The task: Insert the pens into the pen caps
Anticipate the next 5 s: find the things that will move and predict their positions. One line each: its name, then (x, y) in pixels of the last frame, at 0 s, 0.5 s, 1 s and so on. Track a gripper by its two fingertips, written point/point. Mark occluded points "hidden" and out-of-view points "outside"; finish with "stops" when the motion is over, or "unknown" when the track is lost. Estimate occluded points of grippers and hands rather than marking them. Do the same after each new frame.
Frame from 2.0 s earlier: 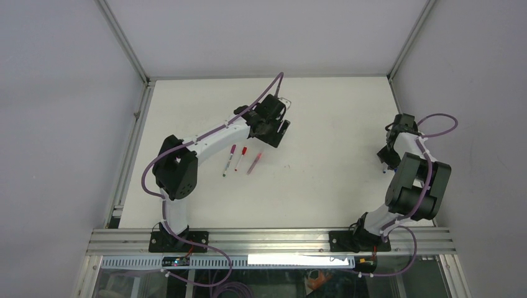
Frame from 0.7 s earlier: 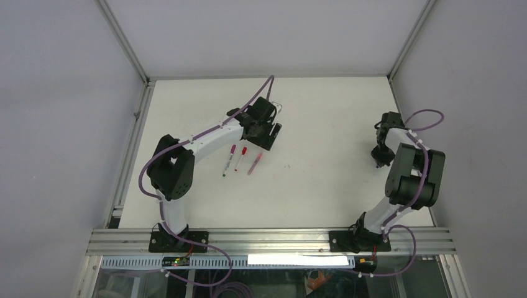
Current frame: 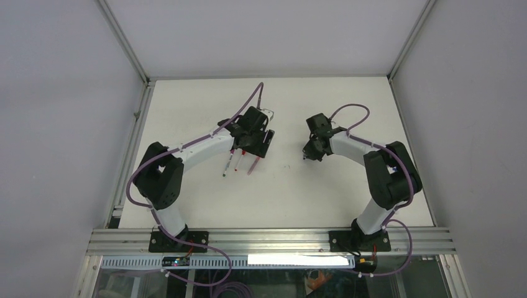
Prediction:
white pen: (307, 152) (294, 153) (291, 153) (291, 153) (288, 144) (285, 139) (281, 140) stops
robot's left gripper: (251, 149)/(265, 154) (250, 148)/(264, 153) (251, 147)/(265, 152) (251, 150)/(265, 155) (265, 142)/(278, 148) (276, 141)/(287, 146) (282, 142)/(283, 143) (276, 153)/(277, 153) (274, 151)/(275, 152) (279, 149)/(280, 149) (279, 150)/(280, 150)
robot's right gripper: (307, 155)/(307, 155) (292, 156)/(295, 159) (297, 146)/(301, 149) (297, 145)/(297, 145) (290, 141)/(290, 141) (287, 129)/(287, 129) (288, 130)/(291, 132) (382, 130)/(390, 151) (402, 161)/(405, 180) (405, 164)/(406, 176) (405, 162)/(405, 174)

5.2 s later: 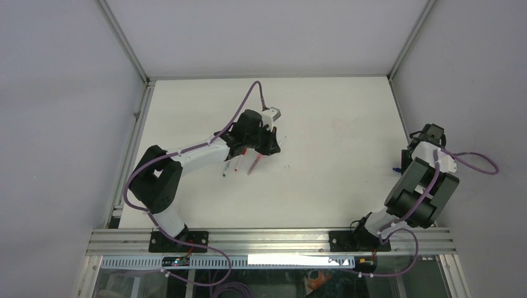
white pen: (280, 143) (280, 144) (279, 145) (279, 144) (279, 143) (281, 143) (284, 139) (286, 134) (288, 130) stops
blue pen cap: (398, 170) (398, 170) (397, 170) (381, 164) (339, 154) (308, 135) (303, 127) (300, 120) (297, 114) stops
robot's left gripper: (279, 150)/(280, 150) (279, 150)/(280, 150) (278, 152)/(279, 152) (277, 152)/(278, 153) (277, 151)/(278, 151) (280, 149)/(281, 150) (288, 138)/(288, 139) stops
robot's right gripper: (405, 163)/(405, 173) (403, 165)/(403, 174) (402, 167)/(402, 173) (400, 165)/(400, 168) (356, 150)/(357, 152) (308, 131)/(310, 133) (296, 120)/(298, 121) (299, 109)/(301, 110) (298, 107)/(300, 108) (295, 109)/(297, 110) (295, 110)/(296, 110)

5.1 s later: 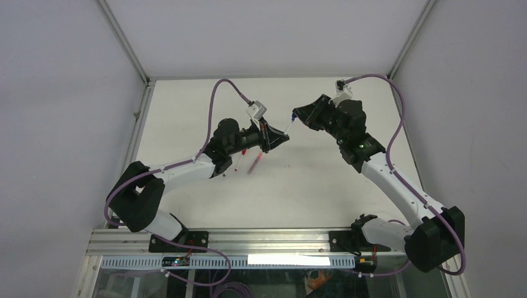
white pen: (288, 128) (287, 129) (287, 129) (287, 129) (287, 129) (287, 129) (286, 130) (285, 132) (282, 131) (281, 131) (276, 131)
blue pen cap: (294, 116) (295, 116) (294, 117) (294, 117) (293, 117) (293, 117) (292, 117) (291, 119) (291, 119) (288, 120) (283, 121)
robot's left gripper: (288, 135)/(289, 136) (288, 135)/(288, 136) (287, 135)/(288, 136) (287, 136)/(288, 136) (287, 135)/(288, 136) (287, 135)/(288, 136) (287, 135)/(288, 136) (285, 137)/(286, 137) (282, 136)/(283, 136) (281, 134)/(281, 135) (276, 134)/(277, 135)
robot's right gripper: (295, 110)/(297, 110) (296, 109)/(298, 110) (295, 112)/(296, 113) (296, 110)/(297, 110) (295, 110)/(297, 111) (295, 109)/(296, 110) (294, 110)/(295, 111) (293, 113)/(294, 114) (292, 115)/(294, 116) (290, 117)/(292, 118) (285, 118)/(286, 118)

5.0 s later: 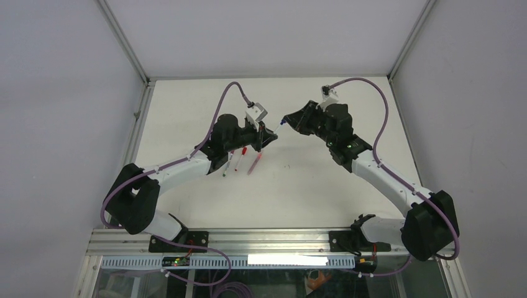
white pen: (276, 131) (277, 127) (274, 128) (273, 129) (271, 130) (267, 133) (268, 134) (272, 137) hidden (276, 172) (276, 173)
blue pen cap: (283, 121) (284, 117) (282, 119) (280, 120) (275, 121) (272, 124) (275, 124) (279, 129) hidden hidden (283, 164)
robot's left gripper: (277, 134)/(277, 135) (277, 128)/(278, 129) (276, 130)/(277, 131) (275, 128)/(276, 129) (274, 129)/(275, 130) (270, 133)/(271, 134) (271, 135)/(272, 136) (271, 140)/(272, 141) (274, 170)/(275, 171) (271, 173)/(274, 175) (271, 164)/(279, 169)
robot's right gripper: (285, 117)/(286, 118) (285, 114)/(287, 114) (283, 117)/(285, 118) (282, 118)/(284, 118) (274, 119)/(276, 120) (271, 122)/(273, 122) (276, 124)/(278, 124) (296, 120)/(307, 119) (304, 133)/(316, 132) (303, 136)/(316, 136) (303, 135)/(326, 137)

